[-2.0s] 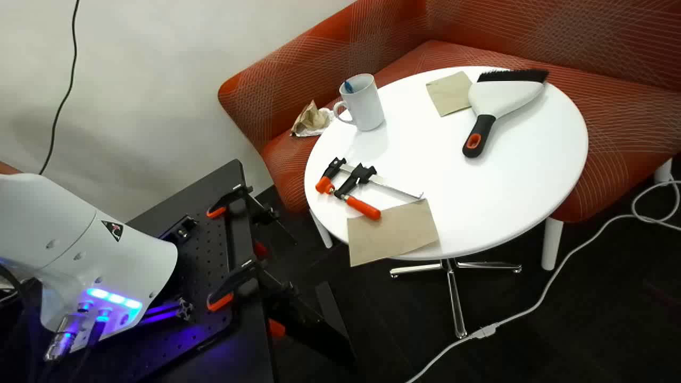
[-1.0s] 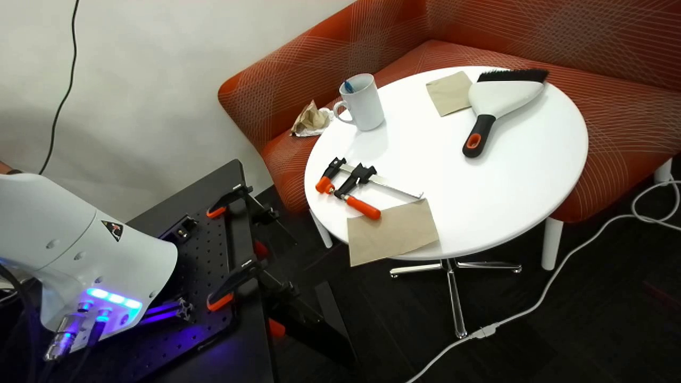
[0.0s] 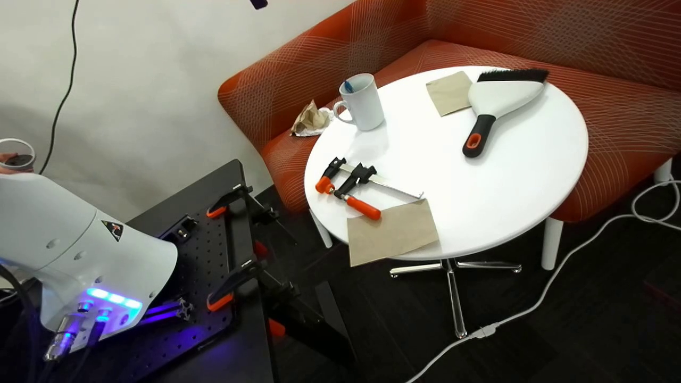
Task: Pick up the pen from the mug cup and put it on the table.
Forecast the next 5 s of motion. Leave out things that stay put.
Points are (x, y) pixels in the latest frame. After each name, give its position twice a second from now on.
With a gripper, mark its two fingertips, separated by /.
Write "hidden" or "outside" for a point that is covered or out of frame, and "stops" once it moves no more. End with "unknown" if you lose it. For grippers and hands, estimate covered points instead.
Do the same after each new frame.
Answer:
gripper: (266, 5)/outside (283, 25)/outside (284, 25)/outside (292, 33)/(313, 4) (314, 49)/(331, 23) (330, 61)/(346, 38) (342, 70)/(352, 54) (347, 73)/(353, 65) (348, 81)/(354, 72) (352, 87)/(357, 79) (354, 92)/(359, 84)

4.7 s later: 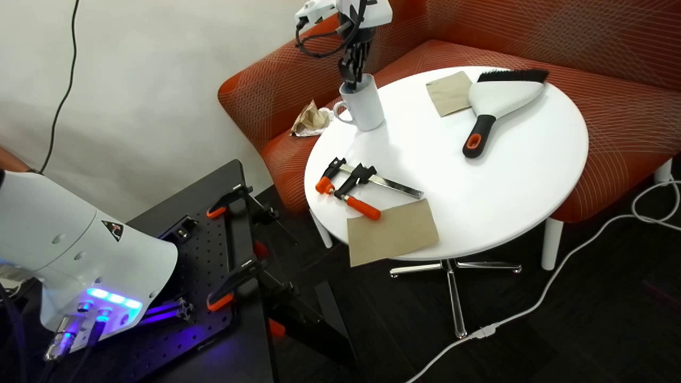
blue pen: (359, 101) (359, 101) (359, 101) (359, 101) (360, 102) (360, 95) (352, 82) (323, 55) (332, 42) (376, 64) (409, 99)
gripper: (353, 88)/(358, 81) (354, 93)/(359, 86) (353, 97)/(358, 90) (351, 98)/(355, 91) (349, 97)/(354, 91) (352, 91)/(354, 89) (340, 71)/(342, 68) (307, 42)/(309, 39) (305, 26)/(308, 23) (360, 48)/(363, 45) (388, 88)/(391, 84)

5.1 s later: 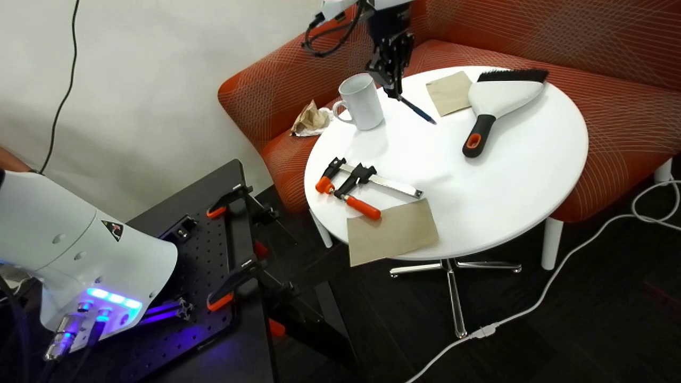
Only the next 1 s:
blue pen: (415, 109) (425, 123) (417, 140)
gripper: (395, 96)/(397, 93) (406, 113)/(409, 110) (405, 115)/(415, 103)

